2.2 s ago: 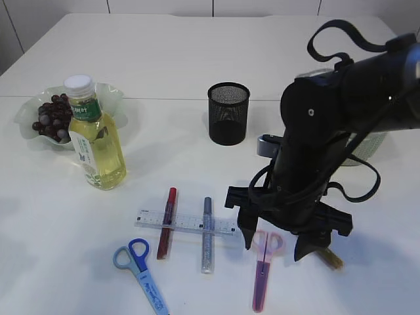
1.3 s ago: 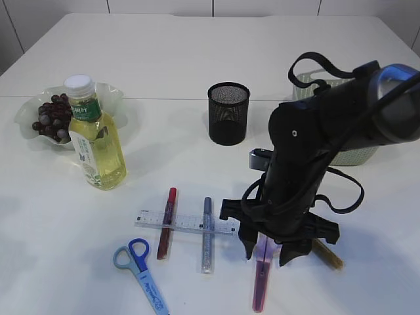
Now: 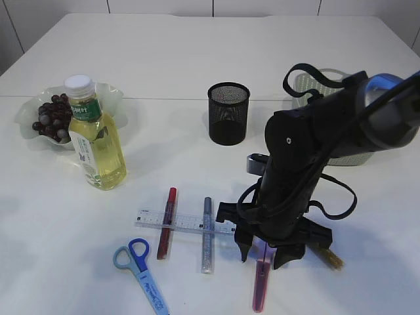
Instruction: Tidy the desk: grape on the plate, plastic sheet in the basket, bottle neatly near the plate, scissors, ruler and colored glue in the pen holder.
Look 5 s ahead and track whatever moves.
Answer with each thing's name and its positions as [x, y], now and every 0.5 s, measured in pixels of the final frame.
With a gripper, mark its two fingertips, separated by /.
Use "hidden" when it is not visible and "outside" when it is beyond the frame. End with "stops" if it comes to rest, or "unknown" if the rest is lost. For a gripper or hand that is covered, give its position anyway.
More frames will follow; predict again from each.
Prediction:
pink scissors: [264, 268] [264, 268] [263, 267] [261, 263] [257, 207] [251, 125] [246, 49] [233, 49] [229, 73] [224, 94] [232, 108]
robot's right gripper: [245, 258]/[274, 264] [245, 259]/[274, 265] [254, 260]/[268, 263] [254, 262]/[268, 264] [242, 218]/[256, 221] [237, 102]/[248, 109] [244, 41]/[254, 46] [228, 41]/[237, 42] [224, 66]/[232, 64] [214, 76]/[227, 73] [221, 32]/[239, 30]

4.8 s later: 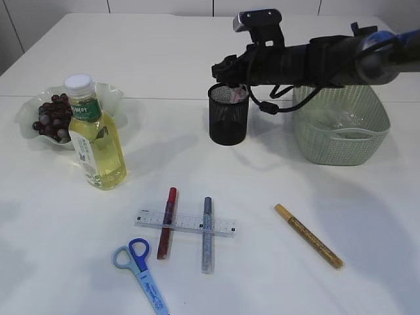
robot's right gripper: [214, 71]/[229, 67] [228, 14]/[248, 13] [271, 67]/[295, 67] [230, 115]/[258, 108] [190, 140]/[221, 134] [126, 208]/[157, 193] [126, 258]/[154, 239] [131, 276]/[158, 258] [124, 274]/[151, 256] [124, 276]/[150, 258] [129, 282]/[154, 265]

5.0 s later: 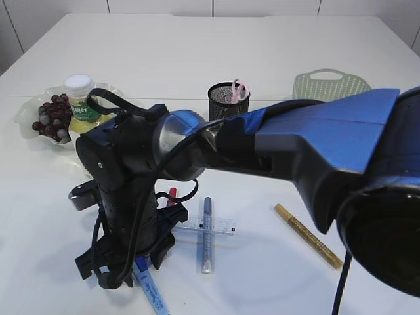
blue scissors: [143, 275] [144, 272] [138, 256] [132, 239] [154, 188] [220, 105] [245, 51] [224, 54] [221, 63] [220, 74] [225, 92]
robot's right gripper: [129, 282]/[154, 265] [135, 278]/[149, 267] [133, 278]/[147, 268] [114, 259]/[129, 249] [141, 190]/[155, 185] [215, 100]/[228, 102] [241, 45]/[251, 51] [219, 50]/[227, 52] [215, 49]/[222, 47] [213, 66]/[221, 64] [213, 58]/[226, 54]

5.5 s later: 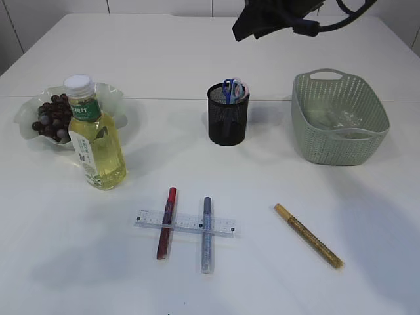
clear plastic ruler: [187, 223] [187, 223] [187, 223] [187, 223] [187, 223] [187, 223] [186, 225] [185, 227] [187, 209] [196, 161] [205, 113]
robot's right gripper: [235, 33]/[251, 32] [186, 108]/[201, 96] [210, 188]/[219, 170] [190, 221]/[196, 196] [178, 235]/[182, 208] [180, 235]/[186, 209] [180, 238]/[186, 212] [181, 241]/[187, 217] [184, 236]/[188, 219] [176, 221]/[181, 205] [199, 116]/[209, 109]

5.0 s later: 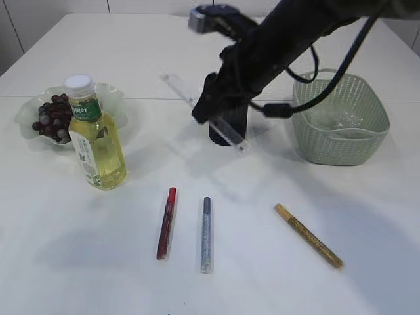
clear plastic ruler: [205, 113] [216, 55] [220, 28] [213, 49] [211, 64] [211, 67] [212, 79] [217, 100] stops
robot's right gripper: [199, 116]/[209, 109] [218, 6]/[228, 6] [213, 44]/[222, 37] [207, 54]/[215, 47] [204, 64]/[212, 56] [204, 64]/[212, 58] [204, 76]/[212, 69] [202, 77]/[214, 67] [231, 47]/[248, 44] [287, 86]/[309, 84] [290, 194]/[311, 181]

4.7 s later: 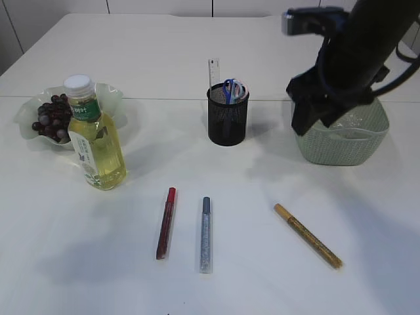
gold glitter glue pen: [309, 236] [309, 236] [309, 236] [309, 236] [309, 236] [309, 236] [309, 236] [309, 237] [297, 222] [267, 149] [241, 89]
robot's right gripper: [296, 130]/[319, 122] [291, 209]/[312, 196] [294, 205]/[315, 191] [290, 225]/[310, 211] [288, 231]/[307, 218] [288, 231]/[305, 220] [291, 229]/[302, 222] [294, 227]/[299, 224] [283, 230]/[287, 228] [263, 181]/[267, 181] [235, 59]/[238, 61]

